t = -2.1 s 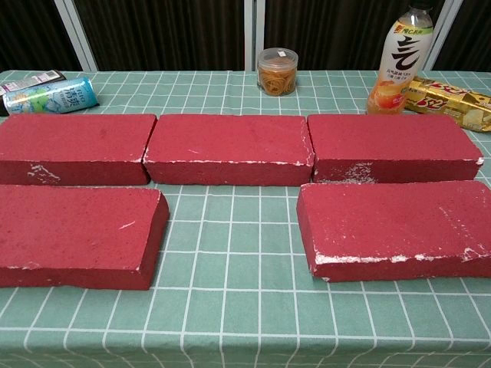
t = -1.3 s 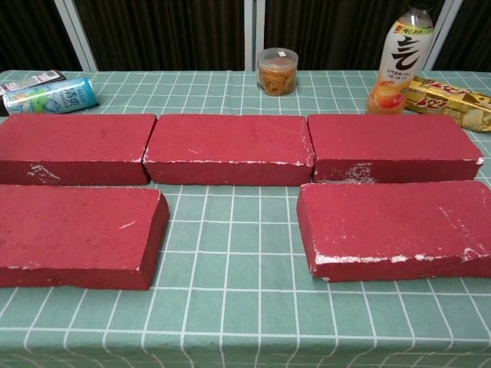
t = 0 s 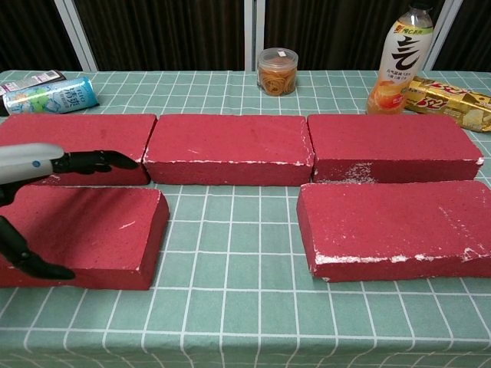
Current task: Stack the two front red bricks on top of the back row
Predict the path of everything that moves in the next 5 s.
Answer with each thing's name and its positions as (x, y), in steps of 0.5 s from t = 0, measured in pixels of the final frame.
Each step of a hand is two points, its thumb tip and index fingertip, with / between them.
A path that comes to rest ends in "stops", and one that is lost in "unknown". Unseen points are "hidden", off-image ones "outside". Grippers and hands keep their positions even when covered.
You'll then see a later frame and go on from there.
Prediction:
red brick: (71, 237) (71, 236) (70, 237) (69, 234) (66, 188) (77, 107) (109, 110) (121, 124) stops
left robot hand: (74, 275)/(137, 166) (79, 280)/(139, 180) (80, 285)/(140, 183) (80, 280)/(140, 177) (73, 238)/(134, 128) (97, 147)/(152, 55) (143, 137)/(185, 69) (161, 146)/(195, 87) (160, 148)/(194, 89) stops

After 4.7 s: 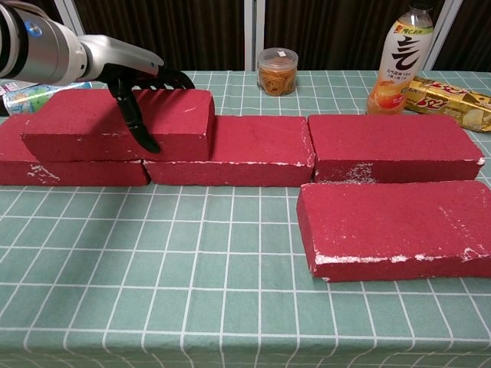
red brick with chipped white edge: (405, 230) (405, 230) (405, 230) (405, 230) (405, 230) (405, 230) (403, 229) (401, 230) (399, 212) (395, 90) (343, 94)
left robot hand: (158, 151)/(193, 89) (156, 145)/(192, 85) (90, 108)/(132, 38) outside outside outside outside outside outside outside outside
right robot hand: outside outside outside outside (489, 249)/(461, 146) (464, 266)/(405, 164) (436, 274)/(369, 175) (422, 275)/(358, 174) (417, 259)/(359, 152) (417, 141)/(361, 29) (358, 131)/(303, 45)

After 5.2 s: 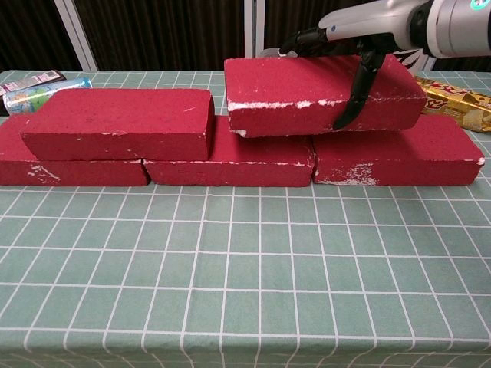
red brick with chipped white edge: (322, 95) (309, 112) (302, 119) (298, 120) (301, 121) (302, 123) (298, 125) (295, 124) stops
right robot hand: (335, 127)/(280, 51) (317, 142)/(274, 71) (310, 148)/(267, 77) (307, 150)/(264, 79) (309, 150)/(267, 79) (310, 153)/(268, 82) (306, 155)/(265, 84) (302, 154)/(263, 84) (301, 157)/(260, 86) (302, 155)/(259, 84) (357, 108)/(374, 26)

